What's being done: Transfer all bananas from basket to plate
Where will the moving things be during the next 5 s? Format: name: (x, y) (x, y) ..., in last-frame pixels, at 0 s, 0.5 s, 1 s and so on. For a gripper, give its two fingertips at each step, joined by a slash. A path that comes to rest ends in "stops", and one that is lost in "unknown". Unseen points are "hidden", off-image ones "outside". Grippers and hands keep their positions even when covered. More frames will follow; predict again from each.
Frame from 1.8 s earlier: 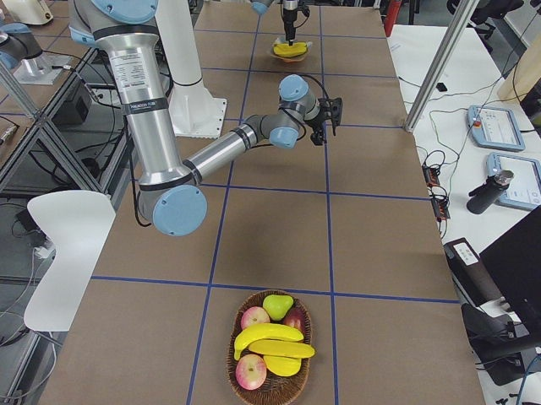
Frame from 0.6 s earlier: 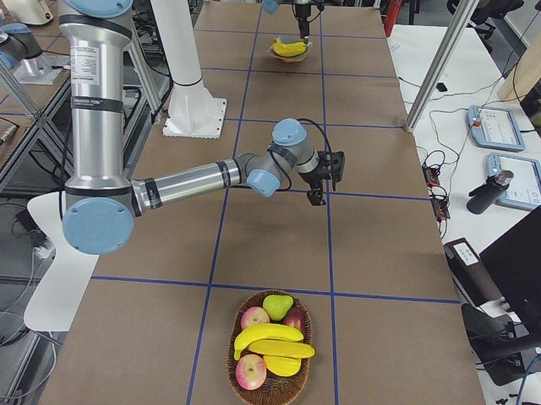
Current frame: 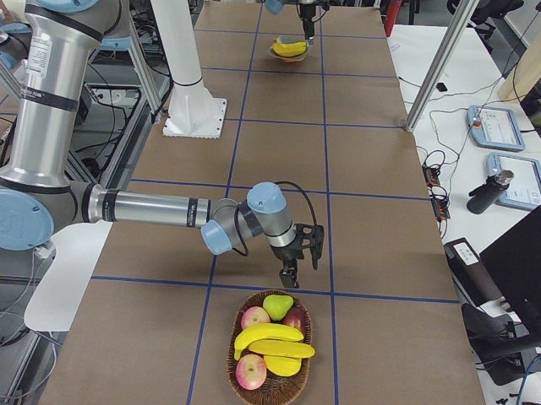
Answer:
curved yellow banana: (266, 335) (266, 335) (266, 335) (266, 335) (267, 334) (267, 331) (271, 321) (290, 266) (309, 212) (326, 160) (321, 138)
robot's left gripper: (307, 38)/(310, 43) (309, 40)/(313, 45) (309, 40)/(313, 44) (309, 40)/(313, 44) (309, 40)/(313, 44) (308, 40)/(314, 43) (308, 41)/(314, 43) (308, 41)/(314, 44) (312, 43)/(318, 46) (318, 52)/(322, 51) (315, 66)/(316, 63)
robot's right gripper: (302, 257)/(297, 283) (286, 299)/(282, 326) (291, 313)/(284, 340) (286, 313)/(280, 339) (280, 318)/(275, 340) (280, 320)/(278, 333) (280, 316)/(279, 330) (294, 284)/(293, 297) (330, 219)/(328, 231) (336, 154)/(333, 164) (330, 120)/(328, 130)

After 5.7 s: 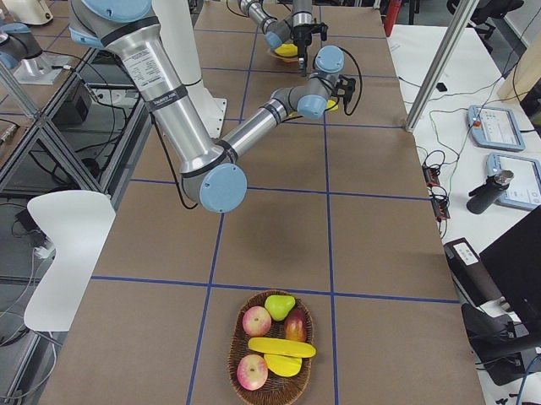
curved yellow banana: (313, 107) (310, 99) (307, 90) (306, 86) (306, 86) (306, 86) (304, 82) (304, 75) (309, 62) (313, 50) (307, 47)
robot's left gripper: (304, 76)/(301, 69) (301, 80)/(297, 72) (298, 81)/(294, 73) (297, 82)/(293, 74) (296, 82)/(293, 75) (296, 82)/(293, 76) (293, 82)/(291, 78) (298, 80)/(297, 76) (313, 59)/(314, 58) (311, 47)/(314, 48) (304, 38)/(306, 42)
robot's right gripper: (320, 97)/(317, 107) (317, 87)/(314, 97) (314, 81)/(311, 91) (311, 78)/(309, 87) (310, 76)/(307, 86) (310, 75)/(307, 85) (310, 71)/(307, 86) (317, 77)/(311, 99) (329, 101)/(323, 123) (334, 112)/(327, 133) (335, 120)/(329, 141)

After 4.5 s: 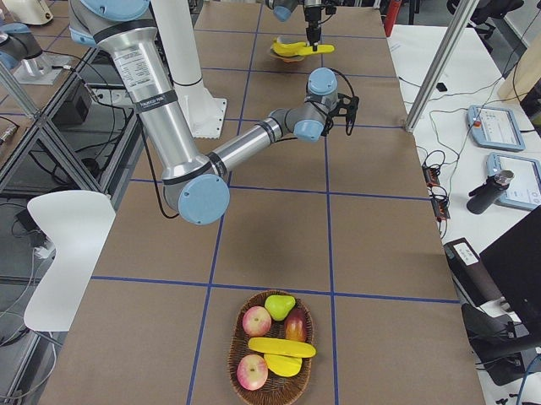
curved yellow banana: (314, 50) (308, 47) (302, 44) (298, 43) (295, 42) (293, 44) stops
robot's left gripper: (311, 48)/(314, 49) (305, 38)/(307, 42) (296, 41)/(298, 45) (293, 41)/(294, 46) (290, 41)/(291, 46) (289, 42)/(291, 47) (289, 40)/(291, 51) (291, 38)/(294, 52) (299, 45)/(301, 57) (300, 49)/(302, 59) (301, 49)/(302, 60)
robot's right gripper: (334, 111)/(327, 133) (335, 120)/(329, 140) (335, 123)/(328, 143) (334, 123)/(327, 143) (334, 122)/(327, 142) (333, 124)/(326, 144) (333, 124)/(326, 144) (333, 125)/(326, 146) (332, 157)/(326, 179) (321, 220)/(317, 245) (300, 285)/(295, 314)

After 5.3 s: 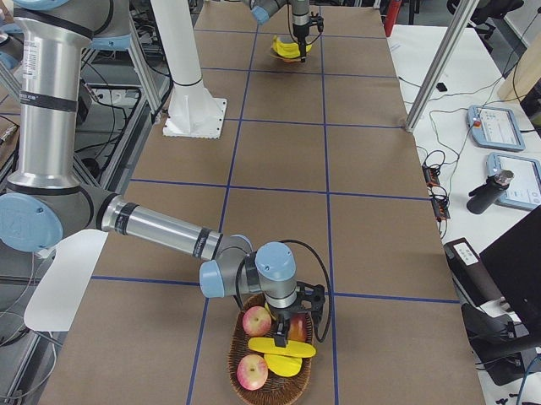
straighter yellow banana: (281, 348) (281, 348) (282, 345) (282, 341) (299, 324) (317, 307) (333, 285) (336, 237) (339, 190) (340, 144) (324, 126)
robot's left gripper: (301, 50)/(303, 60) (301, 50)/(303, 61) (301, 50)/(303, 60) (301, 50)/(303, 60) (302, 50)/(303, 61) (302, 51)/(304, 61) (310, 55)/(311, 63) (315, 60)/(317, 66) (313, 62)/(316, 64) (309, 68)/(311, 67) (306, 79)/(305, 76)
robot's right gripper: (290, 309)/(286, 339) (290, 321)/(286, 352) (291, 327)/(287, 353) (288, 332)/(286, 347) (298, 333)/(296, 348) (314, 321)/(313, 336) (342, 276)/(341, 290) (362, 219)/(361, 231) (359, 173)/(357, 183) (343, 136)/(341, 146) (325, 109)/(322, 119)

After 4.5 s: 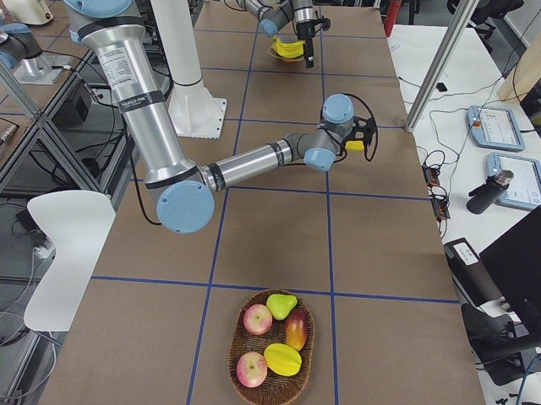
straighter yellow banana: (341, 145) (325, 127) (309, 110) (303, 102) (301, 98) (300, 96) (300, 96) (298, 96) (297, 95) (301, 86) (309, 73)
robot's left gripper: (309, 67)/(311, 66) (306, 79)/(305, 75) (300, 85)/(296, 80) (296, 87)/(291, 82) (293, 90)/(287, 85) (292, 94)/(286, 89) (291, 95)/(285, 90) (291, 96)/(286, 92) (290, 96)/(287, 94) (290, 93)/(288, 91) (304, 74)/(304, 73)
robot's right gripper: (344, 138)/(342, 148) (326, 110)/(323, 120) (311, 100)/(309, 109) (305, 94)/(303, 104) (304, 93)/(302, 102) (303, 91)/(301, 101) (302, 91)/(300, 100) (301, 91)/(299, 100) (301, 91)/(299, 100) (307, 86)/(304, 107) (322, 105)/(316, 127)

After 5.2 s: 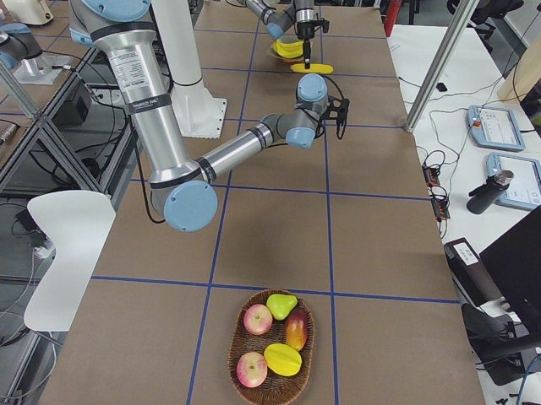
straighter yellow banana: (312, 68) (307, 55) (302, 42) (297, 29) (293, 32) (291, 34) (289, 36) stops
robot's left gripper: (310, 62)/(310, 62) (313, 42)/(315, 43) (304, 27)/(305, 32) (294, 26)/(294, 31) (288, 31)/(288, 37) (285, 32)/(285, 37) (284, 32)/(284, 38) (285, 31)/(284, 40) (288, 31)/(286, 43) (296, 30)/(295, 42) (309, 14)/(307, 23)
robot's right gripper: (325, 114)/(319, 136) (329, 131)/(322, 153) (331, 138)/(323, 159) (332, 141)/(324, 162) (332, 141)/(324, 162) (332, 141)/(324, 163) (332, 142)/(324, 163) (332, 142)/(324, 163) (332, 141)/(324, 162) (338, 145)/(330, 166) (350, 163)/(345, 185)

